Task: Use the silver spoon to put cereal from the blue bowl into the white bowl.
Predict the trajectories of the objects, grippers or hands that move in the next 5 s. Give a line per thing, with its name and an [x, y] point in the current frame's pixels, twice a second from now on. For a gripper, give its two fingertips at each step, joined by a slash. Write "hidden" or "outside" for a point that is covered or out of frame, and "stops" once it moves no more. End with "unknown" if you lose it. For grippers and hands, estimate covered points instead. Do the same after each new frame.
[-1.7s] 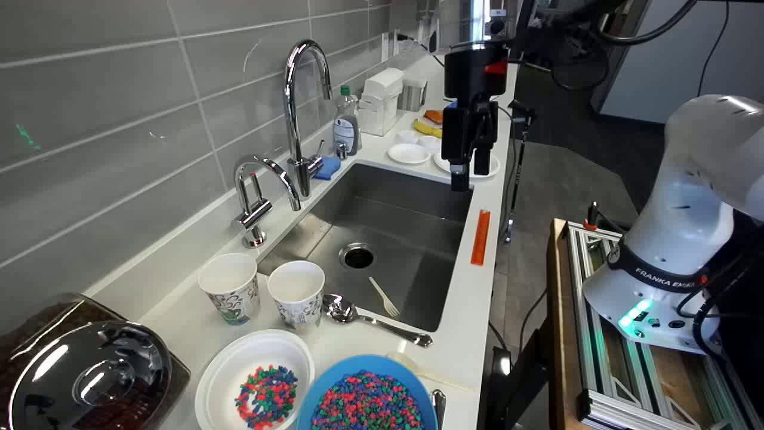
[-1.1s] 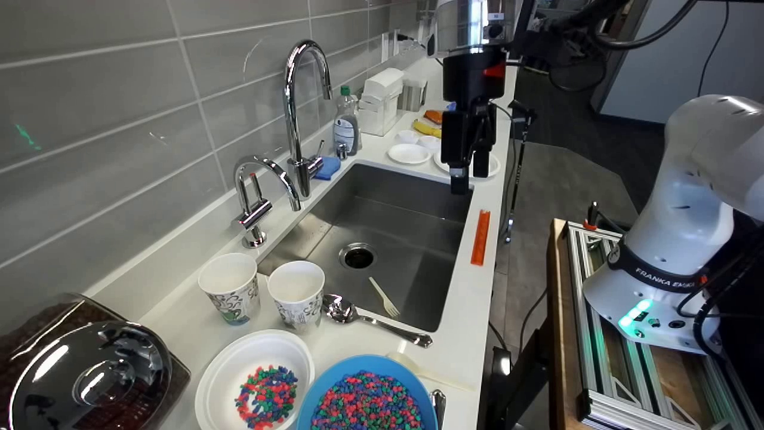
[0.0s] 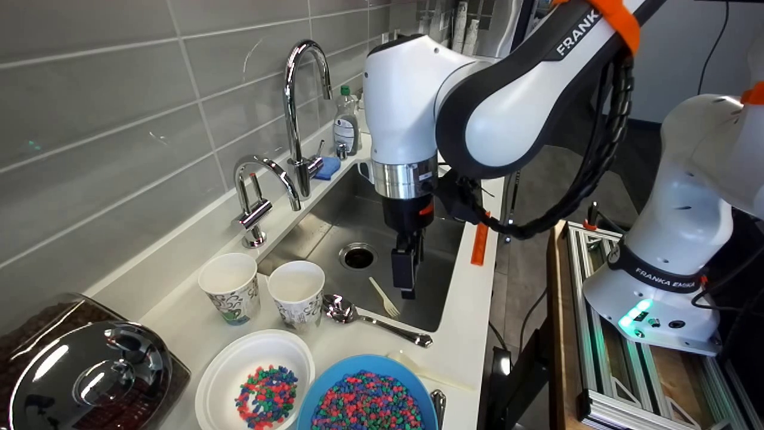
gripper: [417, 260]/[410, 295] [400, 257]/[390, 291] [396, 263]/[390, 299] [397, 270]/[393, 309] [388, 281]/[382, 319] [377, 286]/[369, 324] [374, 293]/[366, 331] [374, 298]/[368, 332] [373, 301]/[367, 332] [371, 309]/[367, 329] [369, 314]/[367, 326]

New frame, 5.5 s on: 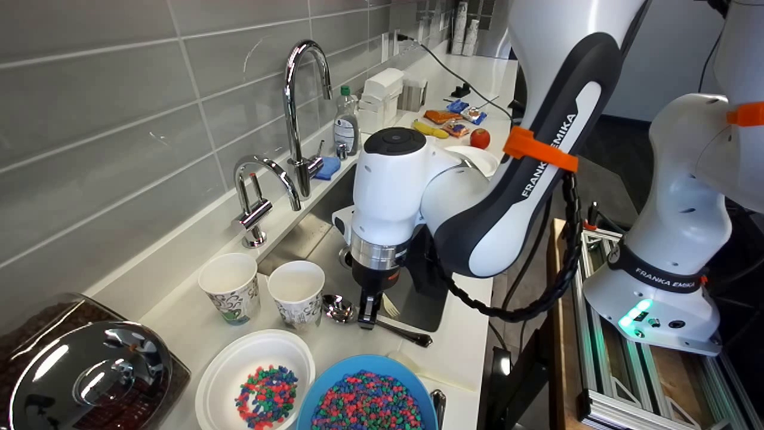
silver spoon: [369, 320] [372, 314] [375, 307] [378, 301] [392, 300] [406, 299] [416, 303] [414, 319] [413, 330] [410, 337] [416, 351]
gripper: [369, 311]/[366, 327] [367, 317]/[366, 322] [367, 313]/[366, 318] [380, 297]/[379, 301] [415, 291]/[416, 296] [426, 289]/[428, 295] [416, 299]/[419, 304] [413, 312]/[417, 317] [416, 322]/[420, 326] [411, 330]/[415, 335] [413, 336]/[418, 340]

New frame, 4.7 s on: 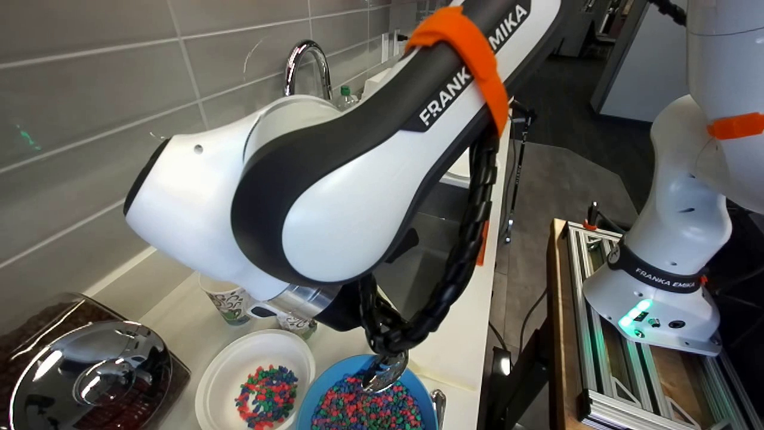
silver spoon: [408, 339] [423, 362] [419, 361] [413, 360] [406, 360] [396, 364] [389, 367] [386, 368] [376, 371] [363, 374] [356, 373]
spoonful of colorful cereal: [358, 406] [358, 406] [358, 406] [358, 406] [358, 406] [357, 406] [353, 408] [349, 410] [340, 411] [331, 412] hidden
gripper: [410, 330]/[414, 335] [426, 345]/[430, 350] [426, 348]/[431, 352] [411, 347]/[416, 351] [408, 353]/[413, 358] [395, 359]/[400, 363] [389, 362]/[393, 367] [385, 364]/[389, 369] [374, 370]/[378, 375] [361, 375]/[365, 380] [356, 374]/[361, 379]

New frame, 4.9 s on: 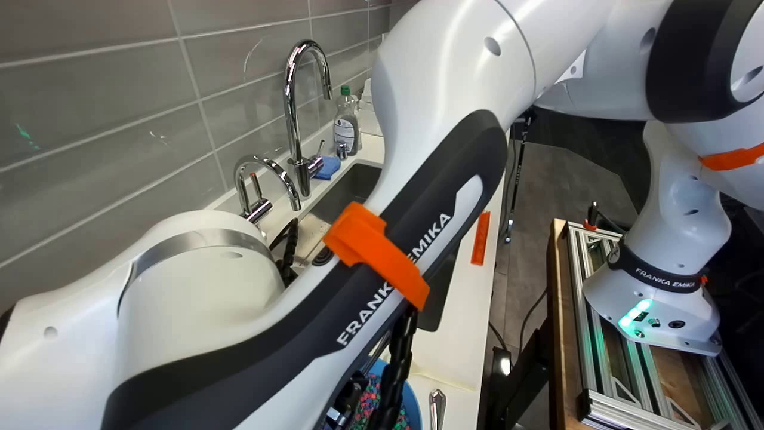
silver spoon: [357, 374] [355, 369] [353, 366] [353, 365] [353, 363] [352, 357] [346, 347] [337, 337] [327, 328] [317, 320] [301, 315]
spoonful of colorful cereal: hidden hidden hidden hidden hidden hidden [315, 384] [304, 373] [293, 364] [282, 354] [270, 350]
gripper: [357, 375]/[361, 380] [352, 367]/[357, 372] [359, 355]/[364, 360] [365, 346]/[369, 350] [359, 349]/[364, 353] [358, 342]/[363, 347] [352, 335]/[357, 340] [339, 326]/[344, 331] [332, 318]/[337, 323] [320, 311]/[325, 316] [307, 308]/[311, 313]

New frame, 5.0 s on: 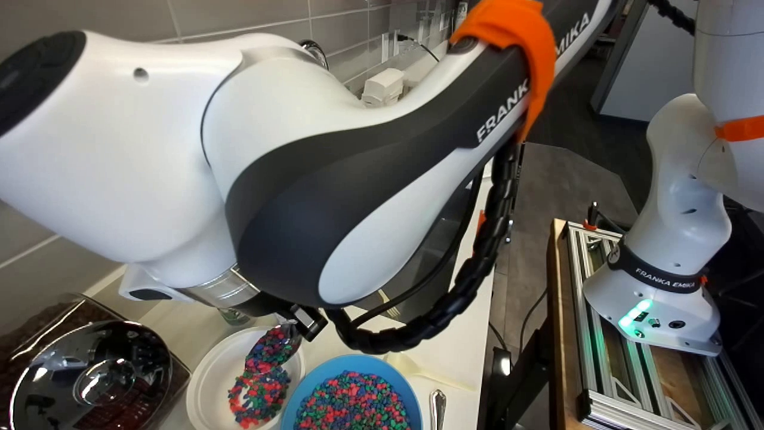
silver spoon: [301, 315] [298, 309] [294, 304] [293, 299] [293, 295] [295, 290] [295, 286] [290, 286] [284, 286] [278, 285] [272, 284]
spoonful of colorful cereal: [270, 350] [270, 345] hidden hidden hidden hidden hidden hidden hidden [265, 374] [263, 377]
gripper: [307, 308]/[311, 313] [305, 301]/[309, 305] [308, 294]/[312, 298] [308, 289]/[312, 294] [300, 286]/[305, 290] [298, 282]/[303, 287] [297, 281]/[302, 286] [292, 279]/[297, 284] [288, 276]/[293, 281] [285, 271]/[290, 276] [282, 266]/[287, 271]

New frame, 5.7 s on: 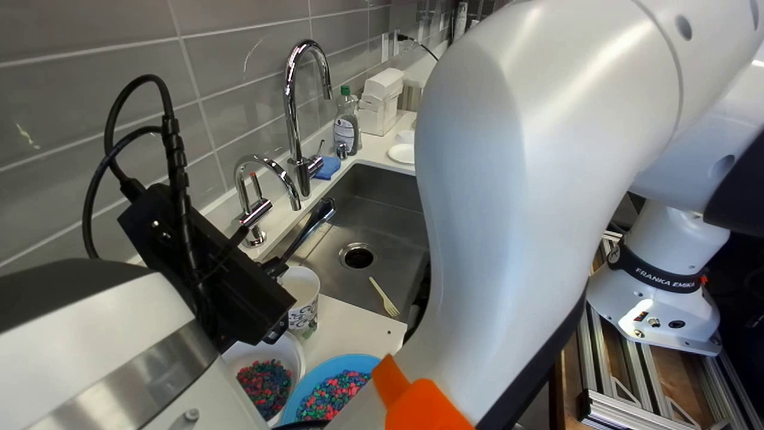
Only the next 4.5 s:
silver spoon: [264, 283] [258, 282] [251, 281] [242, 281] [233, 285] [224, 293] [220, 296] [217, 296] [210, 283] [223, 259]
gripper: [274, 260]/[280, 265] [273, 256]/[279, 261] [266, 251]/[273, 256] [256, 244]/[263, 249] [249, 247]/[256, 252] [239, 256]/[247, 261] [233, 253]/[242, 257] [229, 253]/[238, 256] [224, 240]/[234, 244] [232, 221]/[241, 226]

